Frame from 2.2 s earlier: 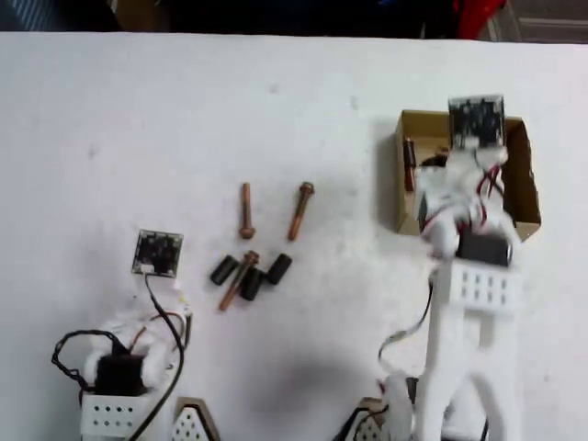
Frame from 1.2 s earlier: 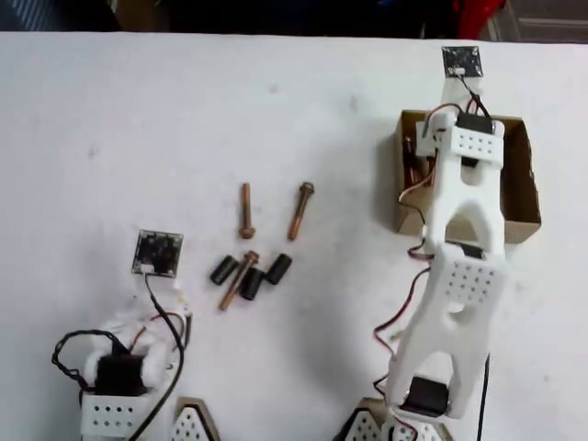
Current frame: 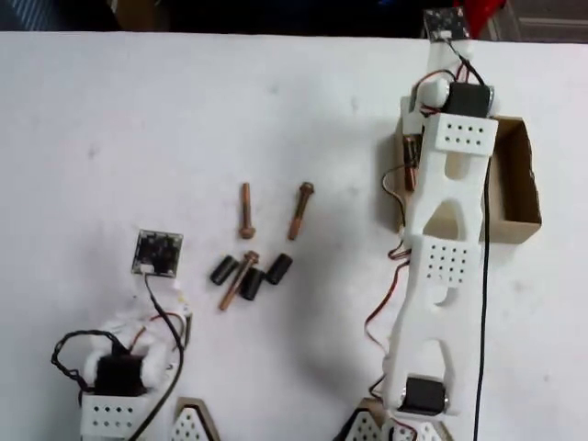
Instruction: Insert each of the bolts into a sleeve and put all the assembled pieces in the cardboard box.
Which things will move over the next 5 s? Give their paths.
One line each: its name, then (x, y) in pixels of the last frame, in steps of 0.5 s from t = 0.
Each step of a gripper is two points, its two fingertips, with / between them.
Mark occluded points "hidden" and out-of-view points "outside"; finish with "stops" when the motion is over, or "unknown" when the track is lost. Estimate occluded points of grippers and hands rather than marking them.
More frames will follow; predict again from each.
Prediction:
right gripper: (420, 141)/(445, 143) (429, 128)/(454, 130) (444, 118)/(469, 121) (422, 150)/(448, 147) (371, 194)/(396, 183) (338, 224)/(358, 208) (309, 251)/(325, 231) (279, 277)/(291, 254) (279, 285)/(284, 260) (279, 288)/(280, 263) (279, 286)/(279, 260)

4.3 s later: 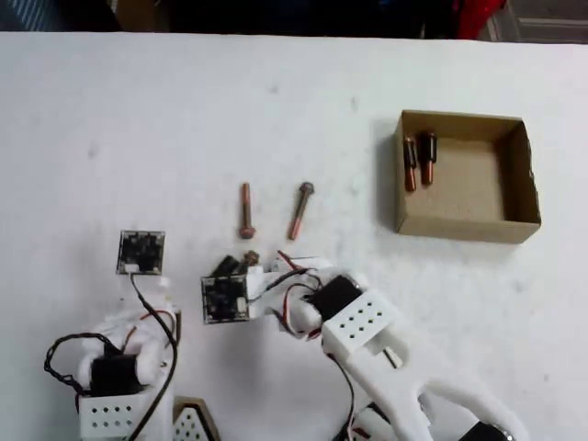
right gripper: (278, 289)/(280, 264) (279, 287)/(280, 261) (280, 284)/(279, 258) (281, 282)/(277, 257) (282, 280)/(273, 258) (284, 276)/(274, 260) (290, 270)/(284, 254) (325, 251)/(332, 235) (333, 240)/(344, 225) (335, 231)/(348, 217) (337, 221)/(351, 209)

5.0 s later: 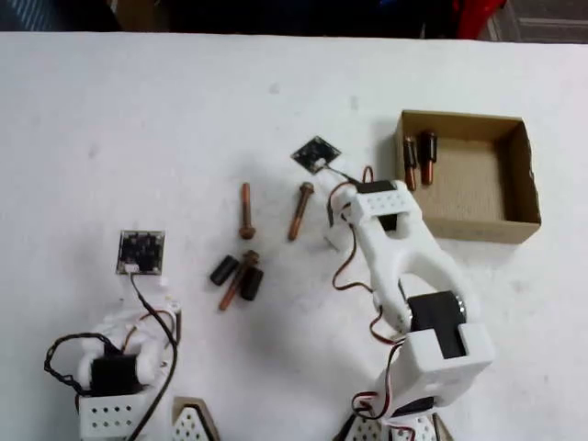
black sleeve: hidden hidden hidden hidden hidden hidden hidden hidden (388, 241) (390, 233) (392, 223)
left gripper: (155, 302)/(163, 303) (155, 302)/(163, 303) (155, 302)/(163, 303) (156, 302)/(163, 303) (156, 302)/(164, 303) (157, 302)/(164, 303) (156, 301)/(164, 303) (152, 299)/(159, 301) (148, 296)/(155, 299) (177, 273)/(185, 277) (215, 245)/(224, 251)
right gripper: (337, 221)/(351, 209) (336, 221)/(350, 209) (336, 221)/(348, 209) (341, 218)/(354, 205) (356, 210)/(369, 198) (355, 242)/(370, 231) (357, 265)/(373, 255) (366, 252)/(384, 246) (376, 240)/(396, 236) (379, 228)/(400, 227) (381, 217)/(403, 217)

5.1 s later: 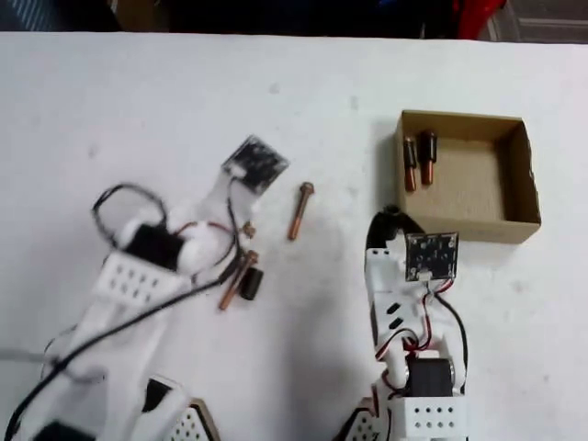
black sleeve: (392, 221) (401, 221) (408, 221) (408, 221) (408, 221) (403, 221) (388, 221) (356, 221) (328, 219) (309, 217) (297, 220)
copper flange bolt: (300, 210) (300, 210) (300, 210) hidden hidden hidden hidden hidden (244, 210) (241, 200) (248, 157)
left gripper: (222, 240)/(231, 245) (257, 217)/(273, 226) (285, 199)/(306, 210) (289, 197)/(306, 205) (293, 195)/(305, 201) (294, 189)/(304, 194) (288, 181)/(298, 185) (266, 183)/(277, 188) (247, 191)/(259, 197) (240, 186)/(253, 191) (241, 147)/(257, 152)
right gripper: (381, 215)/(403, 215) (390, 215)/(412, 215) (397, 215)/(419, 215) (397, 215)/(419, 215) (397, 215)/(419, 215) (392, 215)/(414, 215) (377, 215)/(399, 214) (345, 216)/(366, 211) (317, 215)/(338, 207) (297, 214)/(319, 205) (284, 217)/(306, 206)

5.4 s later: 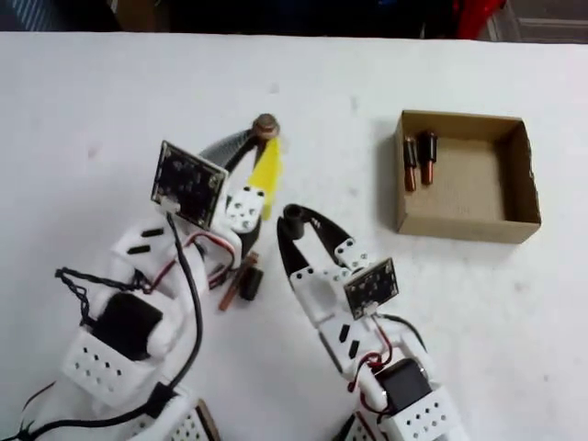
black sleeve: (293, 221) (293, 221) (293, 221) (293, 221) (295, 221) hidden hidden (307, 223) (311, 222) (320, 219) (328, 216)
copper flange bolt: (266, 139) (280, 148) (280, 154) (282, 159) (289, 168) (293, 189) (298, 200) (305, 211) (310, 215) (320, 212) (328, 210)
left gripper: (256, 131)/(275, 137) (273, 143)/(291, 147) (273, 149)/(291, 152) (274, 155)/(293, 157) (281, 163)/(300, 166) (286, 185)/(305, 187) (292, 195)/(310, 197) (280, 185)/(326, 202) (255, 162)/(314, 179) (188, 187)/(221, 194) (129, 221)/(135, 221)
right gripper: (281, 219)/(303, 208) (281, 219)/(303, 208) (281, 219)/(303, 208) (281, 219)/(304, 208) (284, 219)/(306, 208) (290, 218)/(313, 208) (294, 218)/(317, 208) (296, 217)/(319, 208) (299, 215)/(322, 207) (308, 211)/(331, 204) (316, 208)/(340, 202)

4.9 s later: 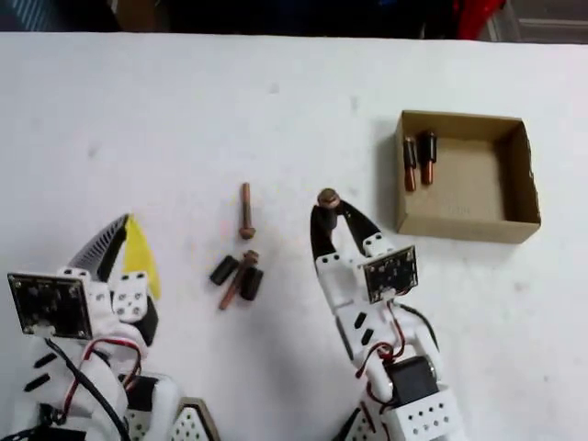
black sleeve: (328, 216) (328, 217) (327, 218) (338, 217) (363, 217) (391, 219) (424, 185) (447, 157) hidden hidden hidden
copper flange bolt: (328, 209) (328, 211) (327, 212) (338, 211) (363, 213) (391, 219) (424, 187) (447, 164) hidden (448, 163) (445, 161)
left gripper: (126, 216)/(131, 216) (142, 240)/(148, 240) (157, 263)/(164, 264) (165, 285)/(173, 286) (166, 295)/(174, 297) stops
right gripper: (316, 208)/(340, 202) (316, 209)/(340, 203) (315, 211)/(339, 204) (326, 209)/(350, 203) (351, 208)/(375, 203) (380, 208)/(404, 205) (414, 179)/(436, 178) (444, 155)/(463, 156) (450, 155)/(468, 157) (442, 151)/(460, 154) (438, 149)/(459, 153)

